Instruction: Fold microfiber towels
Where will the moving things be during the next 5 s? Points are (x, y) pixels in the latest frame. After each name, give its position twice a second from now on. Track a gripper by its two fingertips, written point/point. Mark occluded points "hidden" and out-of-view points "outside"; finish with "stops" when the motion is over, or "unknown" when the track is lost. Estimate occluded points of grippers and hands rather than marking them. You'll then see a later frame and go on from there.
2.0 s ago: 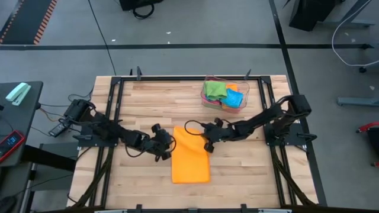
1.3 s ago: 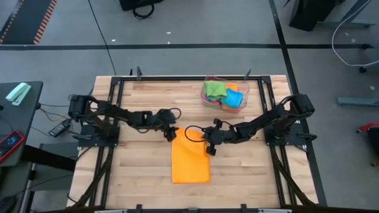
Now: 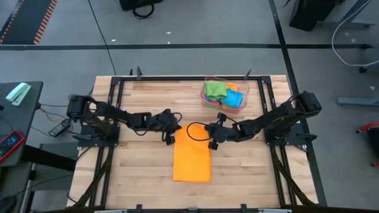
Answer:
orange microfiber towel: (192, 153) (194, 149) (194, 150) (195, 152) (195, 156) (195, 158) (195, 159) (195, 159) stops
robot's left gripper: (181, 127)/(182, 128) (182, 124)/(182, 125) (182, 128)/(182, 129) (182, 133)/(182, 134) (181, 139)/(181, 140) (180, 148)/(180, 149) (180, 153)/(180, 154) (179, 156)/(179, 157) (179, 157)/(179, 158) (179, 162)/(179, 163) (181, 166)/(181, 167)
robot's right gripper: (205, 129)/(205, 128) (206, 126)/(206, 126) (206, 125)/(206, 125) (207, 128)/(207, 128) (208, 135)/(208, 135) (208, 144)/(208, 143) (211, 154)/(211, 154) (212, 158)/(212, 158) (214, 161)/(212, 157) stops

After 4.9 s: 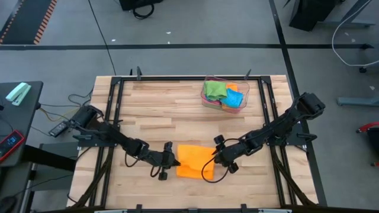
robot's left gripper: (180, 165)/(180, 165) (184, 170)/(184, 170) (183, 171)/(183, 171) (183, 170)/(183, 171) (182, 170)/(182, 170) (182, 170)/(182, 171) (180, 175)/(180, 176) (181, 173)/(180, 177) (185, 165)/(184, 170) (184, 160)/(184, 164) (180, 174)/(178, 178)
robot's right gripper: (215, 161)/(212, 155) (216, 161)/(213, 155) (212, 171)/(210, 163) (207, 177)/(205, 170) (206, 173)/(206, 170) (206, 171)/(206, 170) (209, 178)/(209, 177) (211, 181)/(210, 176) (209, 173)/(208, 166) (208, 163)/(209, 156) (209, 164)/(209, 157)

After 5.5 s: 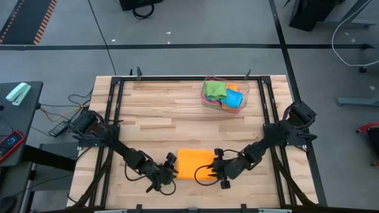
orange microfiber towel: (196, 164) (197, 160) (199, 157) (200, 154) (200, 154) (201, 154) (200, 160) (198, 167) (199, 171) (202, 171) (203, 168)
robot's left gripper: (178, 172)/(176, 176) (180, 174)/(178, 178) (179, 174)/(178, 177) (182, 161)/(181, 167) (185, 160)/(182, 166) (185, 160)/(184, 162) (186, 173)/(186, 173) (188, 186)/(187, 187) (190, 181)/(190, 182) (191, 178)/(191, 178) (195, 170)/(195, 171)
robot's right gripper: (208, 175)/(207, 168) (213, 167)/(213, 160) (216, 151)/(214, 145) (218, 151)/(217, 145) (211, 167)/(210, 159) (205, 175)/(204, 167) (200, 166)/(201, 159) (197, 164)/(198, 157) (194, 167)/(194, 160) (207, 153)/(208, 146) (213, 159)/(213, 152)

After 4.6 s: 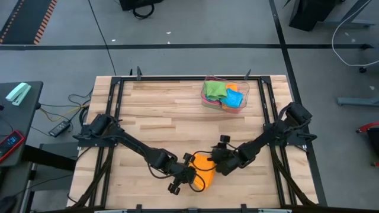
robot's left gripper: (192, 177)/(191, 178) (196, 168)/(196, 169) (200, 159)/(199, 160) (201, 153)/(201, 154) (202, 150)/(200, 156) (200, 159)/(197, 168) (199, 160)/(197, 168) (200, 160)/(198, 169) (199, 160)/(197, 169) (199, 160)/(197, 169) (199, 163)/(197, 172)
robot's right gripper: (210, 153)/(211, 147) (213, 159)/(213, 152) (213, 159)/(214, 153) (213, 160)/(214, 154) (213, 161)/(213, 154) (213, 160)/(214, 154) (215, 162)/(215, 155) (213, 168)/(213, 161) (209, 170)/(209, 163) (212, 171)/(213, 164) (213, 177)/(212, 169)

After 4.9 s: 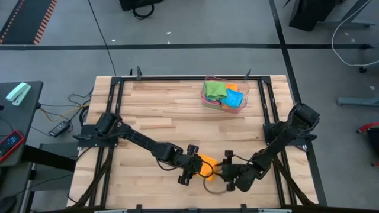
robot's right gripper: (214, 172)/(214, 165) (209, 186)/(206, 174) (210, 176)/(207, 167) (210, 170)/(208, 166) (211, 169)/(211, 169) (210, 169)/(210, 168) (209, 168)/(209, 167) (209, 174)/(208, 167) (204, 178)/(205, 165) (200, 174)/(202, 162) (203, 171)/(203, 167)

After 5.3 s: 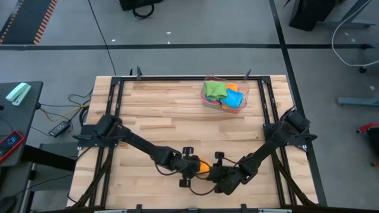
orange microfiber towel: (203, 169) (211, 149) (222, 110) (235, 87) (240, 80) (239, 81) (237, 87) (236, 91) stops
robot's left gripper: (197, 167)/(196, 173) (195, 163)/(194, 172) (196, 158)/(195, 164) (193, 156)/(193, 160) (193, 155)/(193, 159) (192, 155)/(192, 159) (192, 154)/(192, 158) (192, 153)/(192, 158) (193, 154)/(192, 158) (195, 161)/(195, 163) (205, 167)/(204, 168)
robot's right gripper: (205, 171)/(205, 170) (219, 153)/(219, 152) (227, 114)/(227, 114) (239, 91)/(239, 90) (240, 81)/(241, 80) (237, 84)/(237, 83) (235, 93)/(235, 91) (233, 101)/(233, 93) (230, 94)/(234, 86) (222, 102)/(225, 95) (231, 117)/(230, 108)

